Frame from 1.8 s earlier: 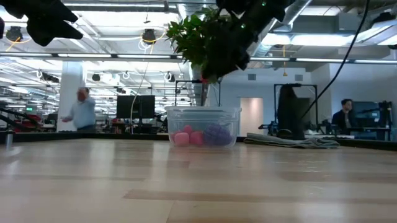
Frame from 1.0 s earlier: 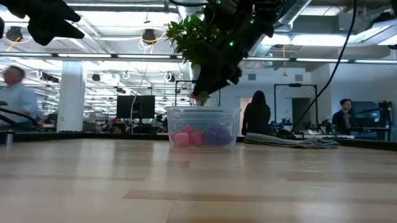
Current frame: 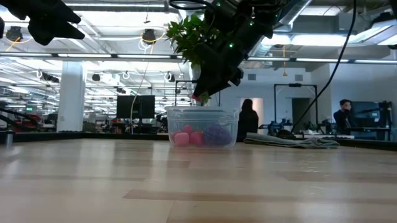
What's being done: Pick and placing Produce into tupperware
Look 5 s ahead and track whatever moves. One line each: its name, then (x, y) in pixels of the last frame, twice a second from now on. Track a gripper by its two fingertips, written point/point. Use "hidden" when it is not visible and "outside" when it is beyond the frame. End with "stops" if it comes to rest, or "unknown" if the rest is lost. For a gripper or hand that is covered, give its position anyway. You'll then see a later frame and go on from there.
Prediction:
red toy strawberry with green leaves: (201, 96) (204, 129) stops
robot's left gripper: (84, 36)/(80, 22) (84, 37)/(80, 23) (85, 36)/(82, 23) (85, 40)/(81, 29) (91, 26)/(95, 20) (83, 39)/(85, 30) outside outside outside outside outside
robot's right gripper: (196, 94)/(203, 97) (196, 94)/(203, 97) (194, 67)/(201, 74) (243, 38)/(246, 49) outside/(260, 11) outside/(291, 10) outside/(290, 7) outside outside outside outside

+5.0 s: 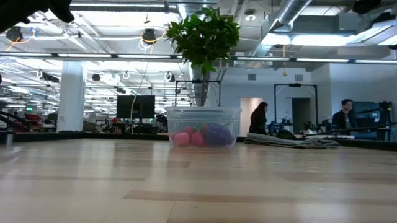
robot's left gripper: outside outside outside outside outside outside outside outside (100, 14)/(90, 1) (104, 30)/(96, 21) (105, 52)/(98, 44)
robot's right gripper: outside outside outside outside outside/(322, 4) outside/(320, 13) (333, 5)/(316, 24) (326, 28)/(312, 45) (324, 38)/(312, 54) (324, 42)/(311, 56) (324, 43)/(311, 57)

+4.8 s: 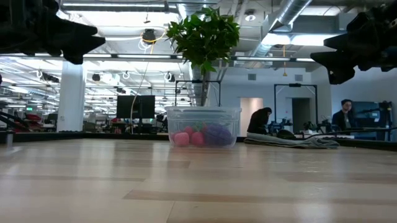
robot's left gripper: (105, 41)/(97, 33) (105, 52)/(97, 44) (100, 50)/(88, 42) (103, 60)/(91, 55) (103, 27)/(93, 24) (101, 41)/(90, 38) (101, 46)/(89, 44) (103, 49)/(94, 44) (99, 46)/(85, 38) (96, 48)/(81, 38) (97, 48)/(81, 38)
robot's right gripper: (324, 43)/(311, 57) (324, 43)/(311, 57) (324, 44)/(311, 57) (323, 51)/(310, 63) (325, 50)/(311, 62) stops

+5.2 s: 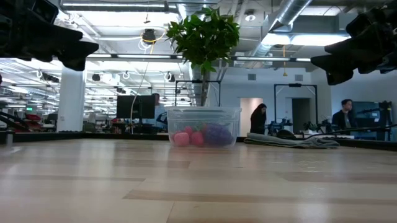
robot's left gripper: (97, 48)/(82, 39) (97, 46)/(81, 36) (93, 42)/(75, 33) (94, 40)/(75, 31) (101, 49)/(87, 41) (101, 49)/(87, 40) (104, 53)/(92, 46) stops

